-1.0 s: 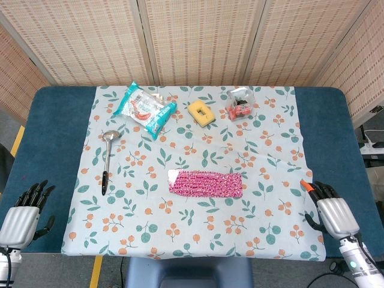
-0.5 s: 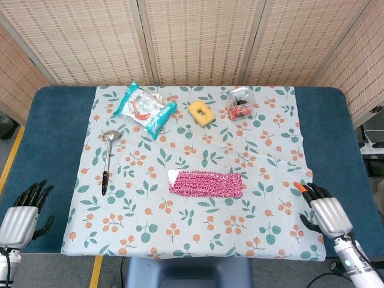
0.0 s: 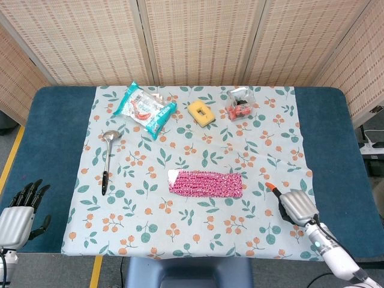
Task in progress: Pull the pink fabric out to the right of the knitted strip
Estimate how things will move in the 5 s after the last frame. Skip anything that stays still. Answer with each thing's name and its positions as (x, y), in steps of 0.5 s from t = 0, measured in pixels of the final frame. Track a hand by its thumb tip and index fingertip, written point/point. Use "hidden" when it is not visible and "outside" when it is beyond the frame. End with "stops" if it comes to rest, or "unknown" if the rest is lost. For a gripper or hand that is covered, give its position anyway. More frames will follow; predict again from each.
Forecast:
pink patterned rectangular piece: (235, 185) (235, 185) (235, 185) (237, 185) (248, 188) (266, 198) (271, 202) (271, 202) hidden (271, 202) (271, 202)
pink patterned rectangular piece: (235, 185) (235, 185) (235, 185) (235, 185) (235, 185) (235, 185) (235, 185) (234, 185) (237, 183) (251, 177) (267, 175)
right robot hand: (280, 206)/(266, 184) (254, 206)/(242, 189) (251, 204)/(240, 188) (254, 205)/(242, 188) (267, 208)/(255, 190) (285, 217)/(272, 198) (280, 215)/(266, 197) (259, 207)/(246, 190) (253, 202)/(241, 185) (266, 197)/(256, 178) (282, 193)/(273, 174)

